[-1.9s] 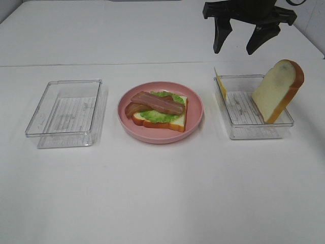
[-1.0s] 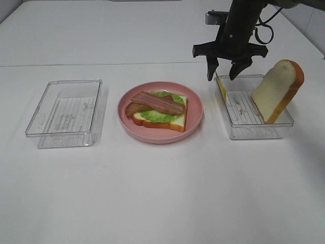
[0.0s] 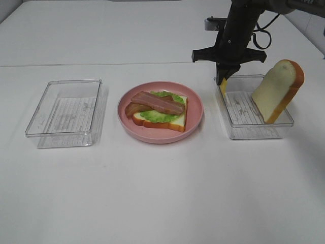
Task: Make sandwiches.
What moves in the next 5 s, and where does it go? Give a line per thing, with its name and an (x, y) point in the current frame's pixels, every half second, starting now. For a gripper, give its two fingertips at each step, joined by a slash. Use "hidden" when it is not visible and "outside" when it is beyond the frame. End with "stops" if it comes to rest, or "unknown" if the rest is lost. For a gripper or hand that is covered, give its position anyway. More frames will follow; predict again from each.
yellow cheese slice: (222, 86) (208, 62) (149, 70) (141, 95) (149, 100) (155, 104) stops
white bread slice: (278, 91) (278, 91) (278, 91) (278, 91) (278, 91) (278, 91) (278, 91) (278, 91) (278, 91) (278, 91) (275, 81)
black robot gripper: (218, 85)/(223, 83) (206, 54)/(210, 52) (147, 64)/(151, 62) (140, 88)/(144, 86) (146, 91)/(160, 92) (151, 88)/(180, 93) (189, 61)/(223, 63) (241, 41)/(278, 43) (275, 52)/(313, 56) (271, 74)/(307, 79) (272, 71)/(299, 73)

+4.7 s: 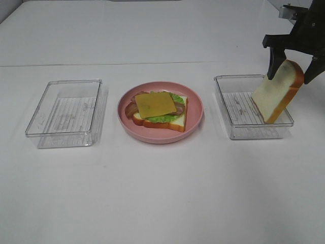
white bread slice: (278, 91) (274, 76) (254, 60) (196, 55) (160, 78) (154, 90) (156, 96) (157, 99) stops
black robot gripper: (270, 79)/(306, 84) (273, 67)/(296, 68) (261, 51)/(273, 52) (206, 45)/(217, 51) (169, 70)/(180, 77) (160, 82)/(174, 93) (161, 90)/(183, 108) (184, 92)/(215, 104) (228, 80)/(267, 84) (254, 73)/(298, 75) outside

